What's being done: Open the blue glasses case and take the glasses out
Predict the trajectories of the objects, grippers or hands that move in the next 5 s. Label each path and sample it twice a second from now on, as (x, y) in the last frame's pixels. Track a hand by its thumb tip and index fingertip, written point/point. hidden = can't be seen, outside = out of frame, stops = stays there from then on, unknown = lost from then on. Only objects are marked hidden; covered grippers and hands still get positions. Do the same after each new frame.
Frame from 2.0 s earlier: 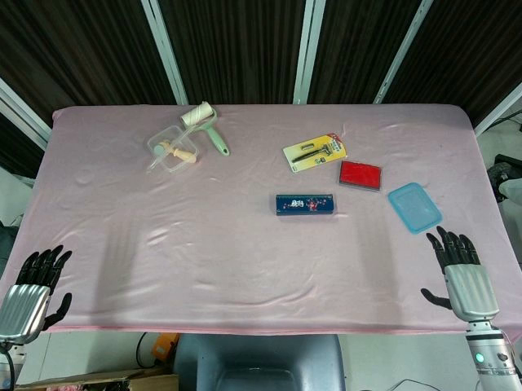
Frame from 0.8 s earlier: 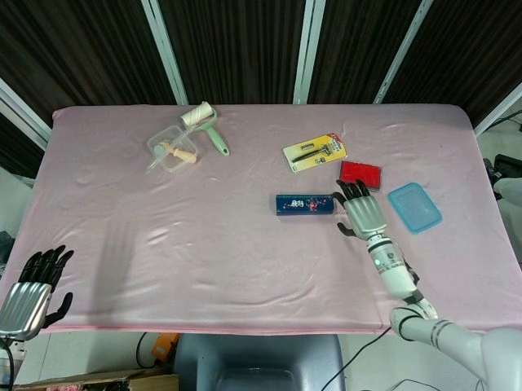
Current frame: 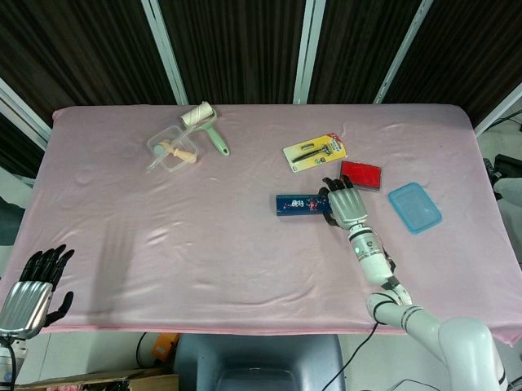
blue glasses case: (305, 204) (306, 205) (307, 205) (305, 198) (304, 195) (304, 195) (304, 195) (300, 198) (285, 214) (294, 236) (309, 235)
wire-rimmed glasses: hidden hidden hidden (307, 206) (307, 206) (307, 206) (307, 206) (303, 209) (294, 221) (300, 228) (306, 223)
right robot hand: (325, 213)/(320, 193) (325, 211)/(321, 194) (323, 202)/(320, 193) (318, 192)/(314, 167) (309, 194)/(303, 163) (303, 209)/(293, 182) (301, 219)/(292, 198) (288, 231)/(278, 208) (293, 253)/(279, 229) (332, 263)/(318, 240) (338, 239)/(327, 221)

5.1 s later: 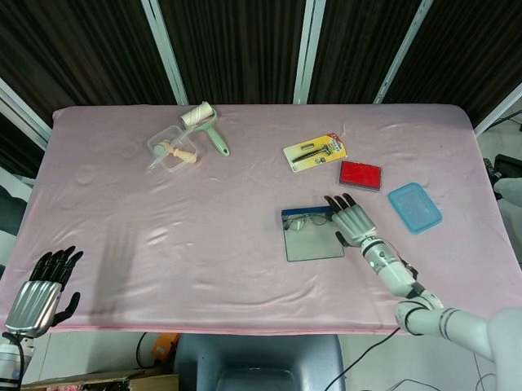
blue glasses case: (312, 234) (312, 233) (312, 233) (312, 232) (312, 231) (313, 231) (315, 226) (317, 228) (323, 222) (339, 206) (331, 210)
wire-rimmed glasses: (308, 222) (308, 222) (307, 221) (307, 221) (307, 220) (308, 219) (310, 217) (313, 229) (319, 250) stops
right robot hand: (337, 233)/(327, 216) (328, 223)/(318, 206) (317, 214)/(307, 197) (308, 213)/(301, 200) (308, 213)/(303, 203) (308, 212)/(304, 202) (311, 208)/(307, 198) (313, 209)/(309, 201) (319, 203)/(316, 194) (338, 189)/(334, 174) (331, 203)/(320, 167)

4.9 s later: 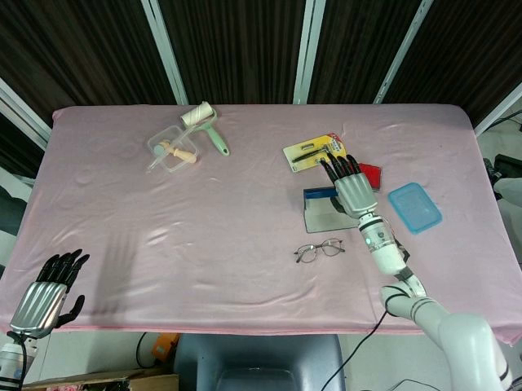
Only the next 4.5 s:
wire-rimmed glasses: (319, 250) (319, 250) (319, 250) (319, 250) (319, 251) (319, 252) (290, 248) (250, 246) (246, 237) (246, 235)
right robot hand: (331, 198)/(321, 160) (332, 225)/(313, 195) (327, 243)/(316, 226) (323, 250)/(316, 241) (320, 249)/(316, 243) (319, 249)/(316, 244) (291, 247)/(289, 242) (251, 245)/(249, 240) (248, 232)/(233, 205) (321, 243)/(305, 202)

